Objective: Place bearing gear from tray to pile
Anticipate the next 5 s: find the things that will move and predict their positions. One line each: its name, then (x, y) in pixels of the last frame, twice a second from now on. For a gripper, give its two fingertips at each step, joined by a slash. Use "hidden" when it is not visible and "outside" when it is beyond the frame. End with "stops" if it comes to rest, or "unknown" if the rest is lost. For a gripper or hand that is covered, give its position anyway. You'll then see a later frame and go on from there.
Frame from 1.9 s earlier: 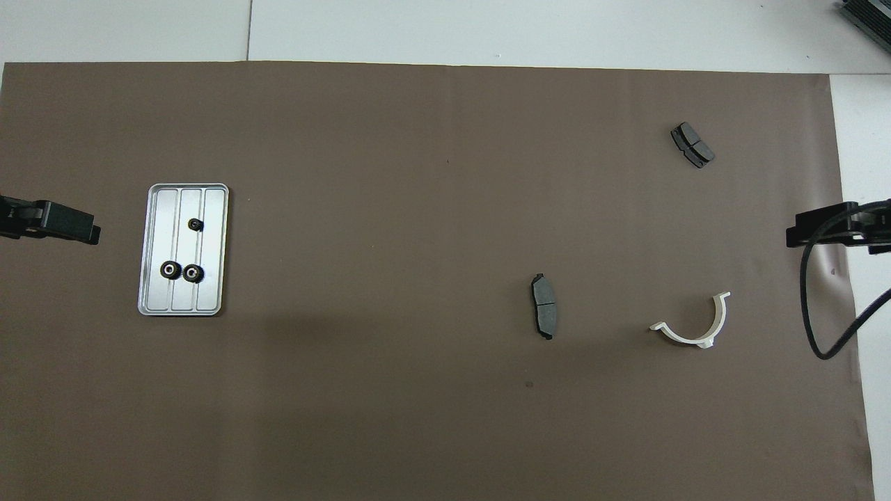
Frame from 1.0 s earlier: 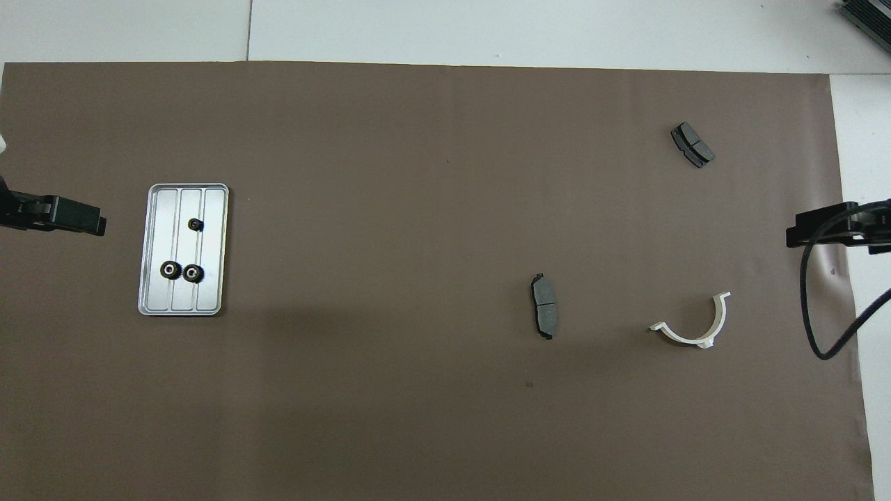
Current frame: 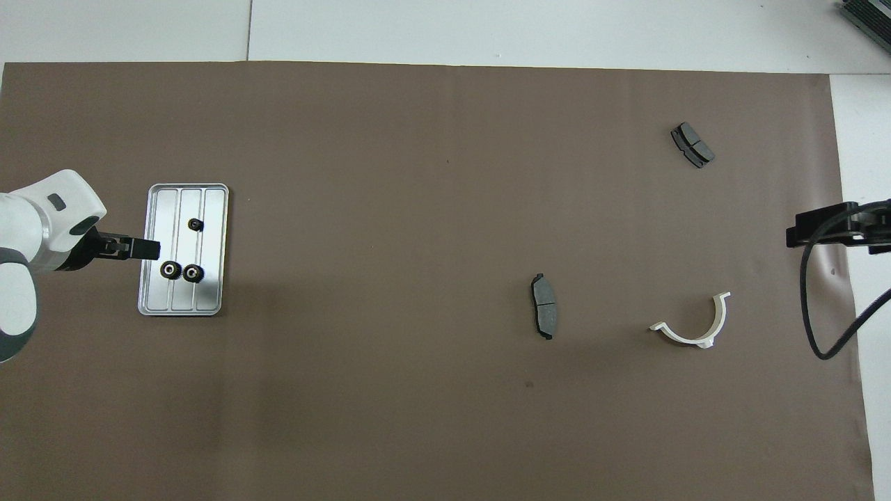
robot's left gripper: (152, 248)/(95, 244) (170, 260)/(118, 258) (177, 261)/(131, 265) (181, 256)/(144, 265) (181, 255)/(146, 266) (181, 251)/(147, 263) (180, 252)/(147, 265) (182, 257)/(149, 271) stops

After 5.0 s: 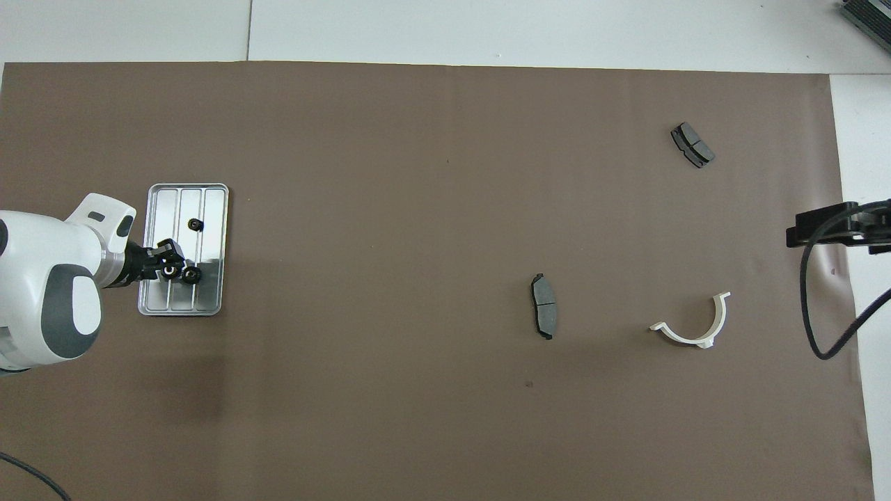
black bearing gear: (170, 270) (170, 270) (170, 269) (174, 229) (290, 204) (401, 196) (454, 189) hidden hidden hidden (450, 191)
robot's left gripper: (177, 259)/(152, 271) (178, 263)/(154, 274) (175, 265)/(158, 273) (179, 225)/(161, 231) (288, 197)/(269, 198) (391, 190)/(372, 189) (446, 180)/(428, 180) (463, 188)/(440, 187) (458, 190)/(411, 190) (383, 195)/(333, 196) (272, 222)/(217, 221)
robot's right gripper: (872, 243)/(794, 237) (872, 243)/(794, 237) (872, 243)/(794, 237) (872, 243)/(794, 237) (872, 243)/(794, 237) (873, 243)/(795, 237) (865, 218)/(791, 215) (777, 182)/(713, 182) (677, 161)/(622, 158) (564, 164)/(513, 160) (484, 183)/(438, 187)

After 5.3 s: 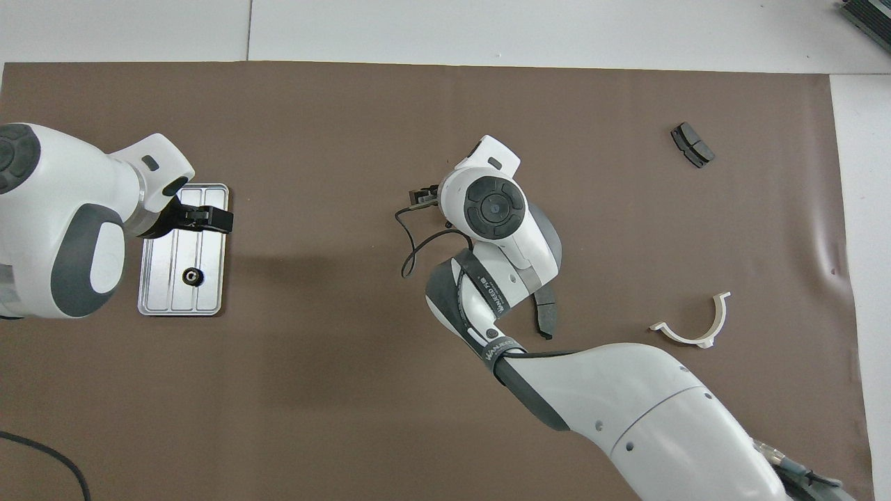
black bearing gear: hidden hidden hidden hidden hidden (643, 175) (680, 210) (677, 218) hidden hidden (677, 218)
black bearing gear: (194, 277) (194, 277) (194, 277) (194, 276) (203, 253) (265, 203) (379, 182) (437, 182) hidden (445, 173) (445, 173)
robot's left gripper: (221, 225)/(166, 223) (202, 241)/(150, 241) (203, 264)/(160, 265) (200, 271)/(173, 273) (201, 253)/(183, 254) (263, 189)/(244, 188) (376, 178)/(358, 180) (453, 168)/(436, 172) (474, 160)/(439, 168) (435, 164)/(387, 176) (317, 187)/(266, 194)
robot's right gripper: (474, 183)/(429, 192) (470, 188)/(442, 196) (467, 194)/(440, 202) (460, 195)/(447, 199) (555, 157)/(540, 160) (673, 185)/(659, 188) (694, 216)/(680, 219) (711, 194)/(663, 204) (667, 174)/(615, 177) (624, 154)/(571, 156) (515, 149)/(466, 156)

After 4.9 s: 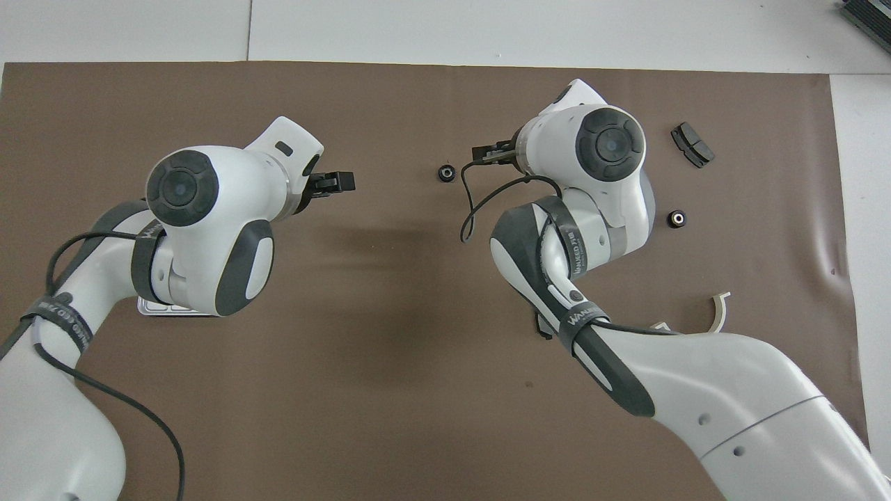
black bearing gear: (445, 173) hidden hidden hidden hidden hidden (613, 212) (622, 241) (622, 242) (622, 243) hidden
small black bearing gear: hidden (195, 224) (195, 224) (195, 224) (195, 223) (204, 214) (241, 187) (349, 188) hidden hidden hidden
robot's left gripper: (341, 181)/(291, 189) (237, 195)/(183, 198) (206, 208)/(156, 210) (198, 216)/(170, 219) (202, 221)/(176, 223) (195, 215)/(183, 216) (239, 179)/(226, 179) (347, 180)/(335, 180) (418, 167)/(406, 169) (462, 168)/(449, 171) (479, 168)/(436, 180)
robot's right gripper: (537, 146)/(487, 153) (469, 162)/(423, 175) (464, 164)/(432, 177) (458, 170)/(436, 179) (456, 171)/(440, 178) (547, 144)/(528, 149) (623, 211)/(605, 216) (636, 238)/(618, 242) (656, 228)/(607, 235) (658, 184)/(605, 188) (652, 148)/(599, 148)

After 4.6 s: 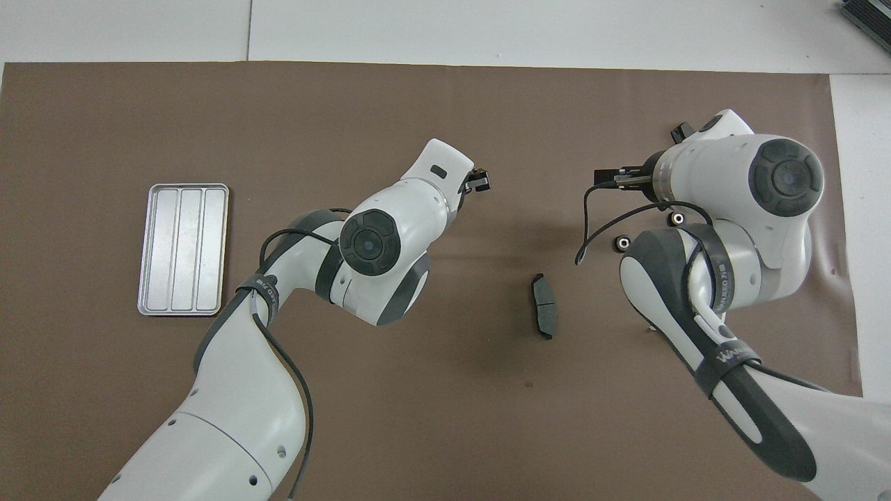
small black bearing gear: hidden (455, 189) hidden hidden hidden hidden hidden hidden (628, 185) stops
robot's left gripper: (471, 172)/(455, 176) (469, 166)/(423, 179) (350, 167)/(298, 175) (237, 198)/(178, 197) (131, 207)/(63, 204) (110, 219)/(36, 213) (114, 248)/(41, 242) (108, 244)/(33, 238) stops
robot's right gripper: (659, 175)/(605, 177) (642, 144)/(590, 145) (528, 152)/(480, 158) (473, 175)/(428, 186) (471, 185)/(442, 193) (464, 186)/(453, 189) (495, 169)/(483, 172) (629, 147)/(616, 149) (640, 172)/(628, 173) (645, 178)/(618, 180) (718, 168)/(663, 166)

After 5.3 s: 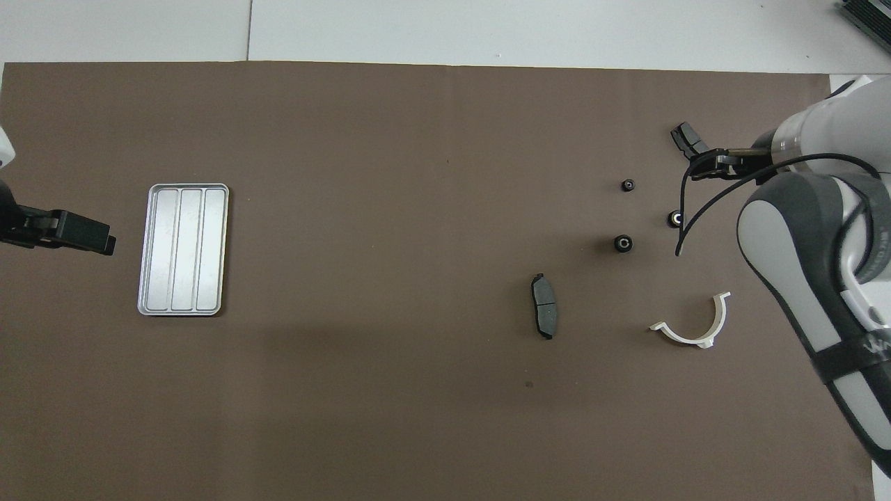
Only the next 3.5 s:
robot's right gripper: (759, 176)/(699, 173) (852, 216)/(779, 205) (881, 238)/(807, 225) (875, 238)/(801, 227) (867, 236)/(793, 227) (857, 235)/(781, 229) (884, 242)/(802, 237) (880, 242)/(799, 237)

